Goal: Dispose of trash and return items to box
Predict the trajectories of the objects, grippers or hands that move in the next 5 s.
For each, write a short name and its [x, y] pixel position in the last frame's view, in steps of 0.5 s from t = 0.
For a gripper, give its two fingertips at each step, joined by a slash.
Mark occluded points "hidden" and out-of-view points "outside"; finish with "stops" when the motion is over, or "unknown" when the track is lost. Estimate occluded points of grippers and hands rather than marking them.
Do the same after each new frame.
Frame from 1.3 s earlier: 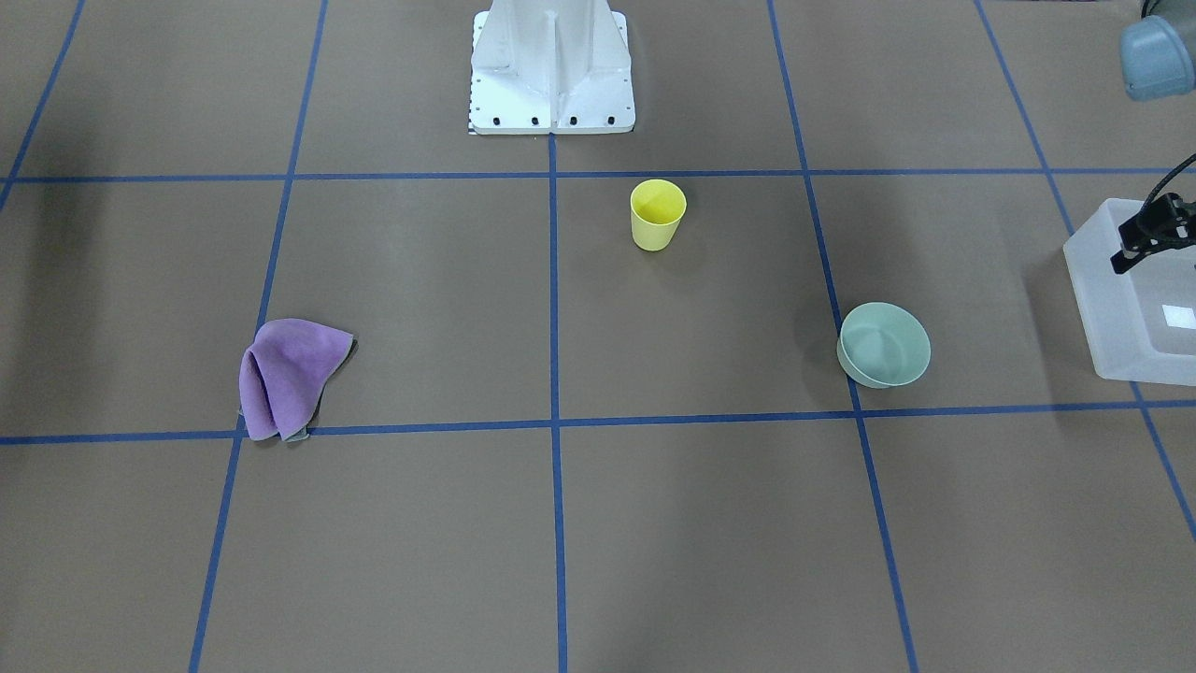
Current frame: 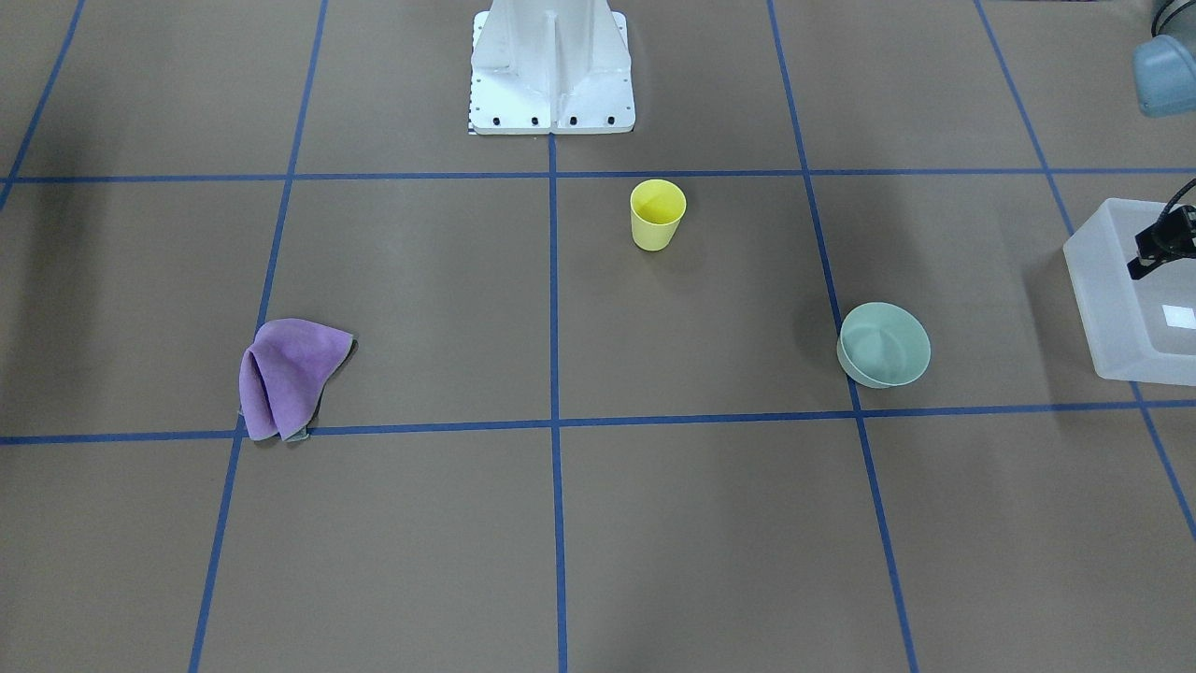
pale green bowl: [884, 346] [884, 346] [884, 346] [884, 346] [884, 346] [884, 346] [921, 344] [1022, 338] [1124, 332] [1160, 319] [1181, 304]
robot's left gripper: outside/[1135, 274] outside/[1194, 272] outside/[1178, 274] [1093, 310]/[1022, 308] [979, 325]/[918, 323] [949, 339]/[896, 338] [917, 345]/[902, 345] [974, 345]/[972, 345] outside outside outside

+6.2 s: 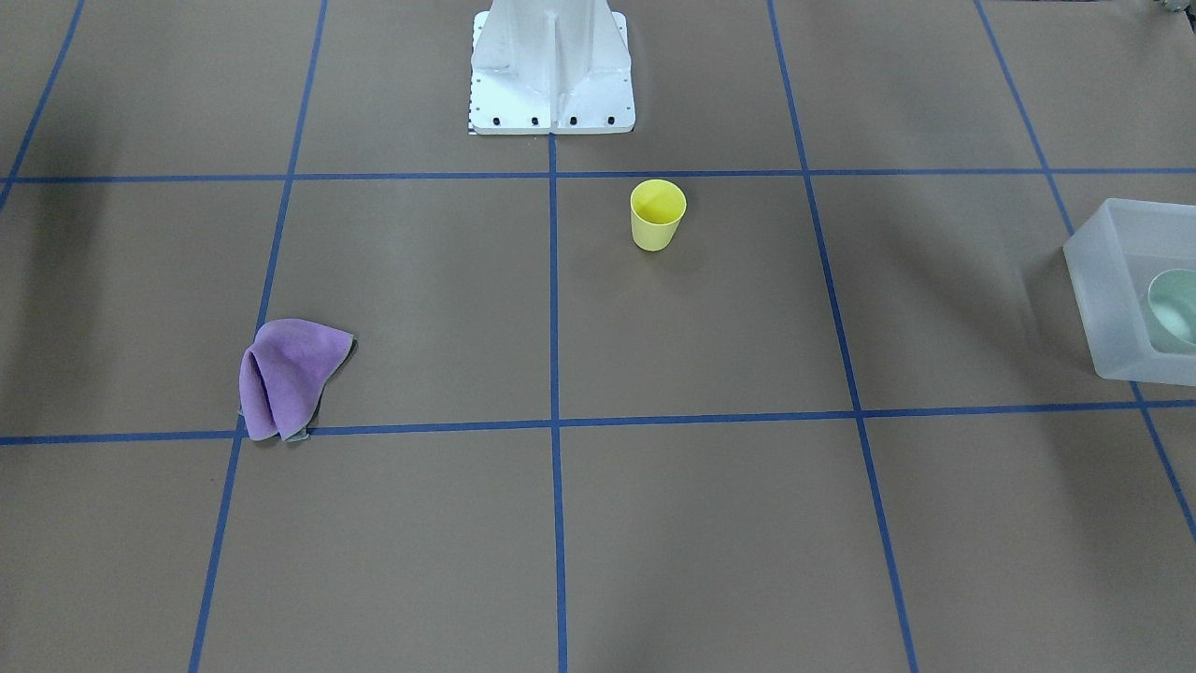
yellow cup: [656, 215] [656, 215] [656, 215] [656, 215] [656, 215] [656, 215] [656, 215] [681, 209] [730, 198] [778, 187] [931, 207]
robot's left gripper: outside outside [1190, 252]/[1122, 249] [950, 204]/[883, 207] [789, 196]/[725, 200] [741, 209]/[681, 214] [723, 208]/[667, 212] [703, 204]/[668, 207] [687, 197]/[686, 198] [799, 180]/[797, 180] [978, 190]/[976, 190]
robot's right gripper: outside outside outside outside outside [19, 290]/outside [34, 292]/outside [40, 292]/outside [60, 299]/outside [144, 313]/[67, 316] [258, 318]/[188, 319]

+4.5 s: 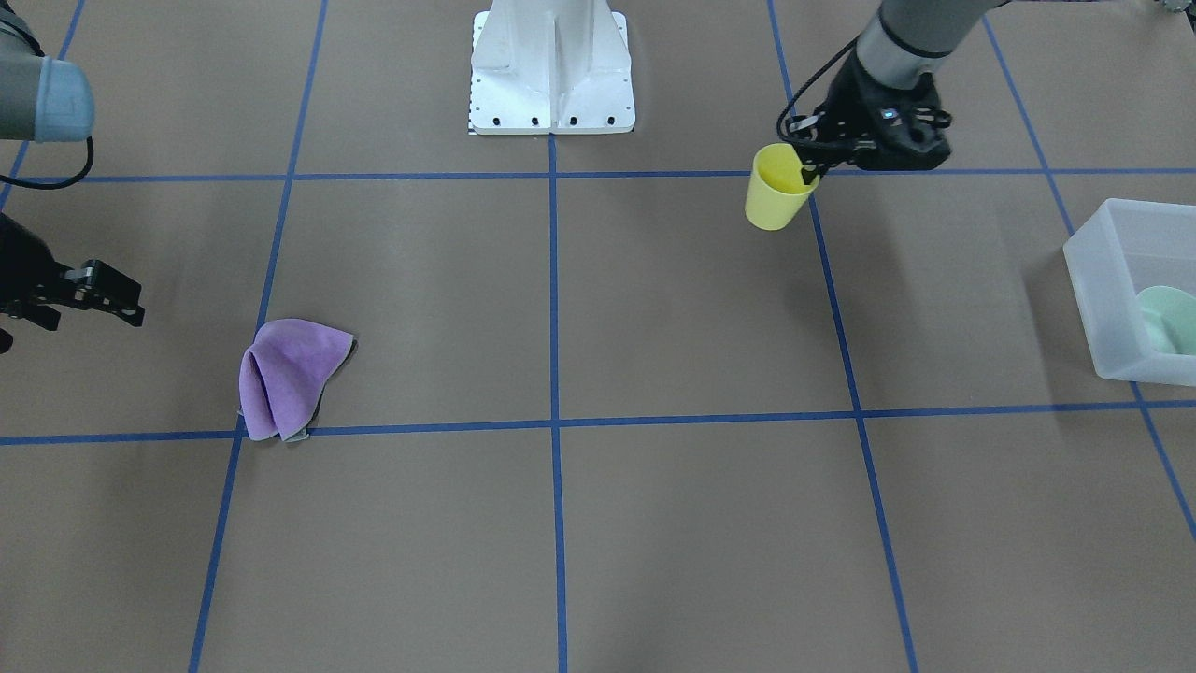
yellow cup: [779, 187] [934, 208] [1084, 228] hidden hidden hidden hidden hidden hidden hidden hidden
purple cloth: [291, 376] [291, 376] [289, 375] [212, 339] [135, 304] [58, 268] [19, 230] hidden hidden hidden hidden
robot's left gripper: [803, 180]/[801, 180] [981, 191]/[979, 191] [1130, 223]/[1128, 223] outside outside outside outside outside outside outside outside/[1134, 233]
robot's right gripper: [146, 314]/[70, 317] [260, 319]/[190, 318] [292, 340]/[231, 337] [269, 346]/[264, 346] [192, 306]/[189, 306] [47, 226]/[44, 225] outside outside outside outside outside

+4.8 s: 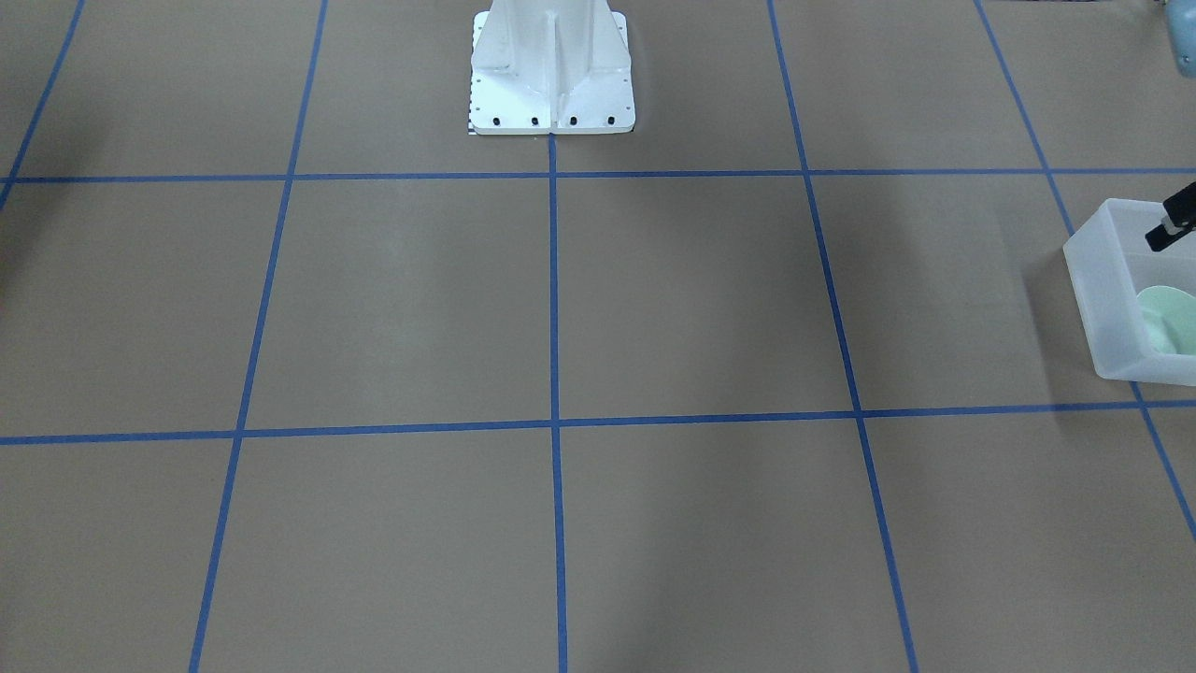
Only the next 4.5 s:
robot's left gripper: outside/[1154, 248] outside/[1128, 228] outside/[1128, 225] outside/[1122, 207] [1172, 174]/[1096, 167] [1187, 204]/[1109, 193] outside/[1160, 205] outside/[1169, 204] outside/[1192, 193] outside

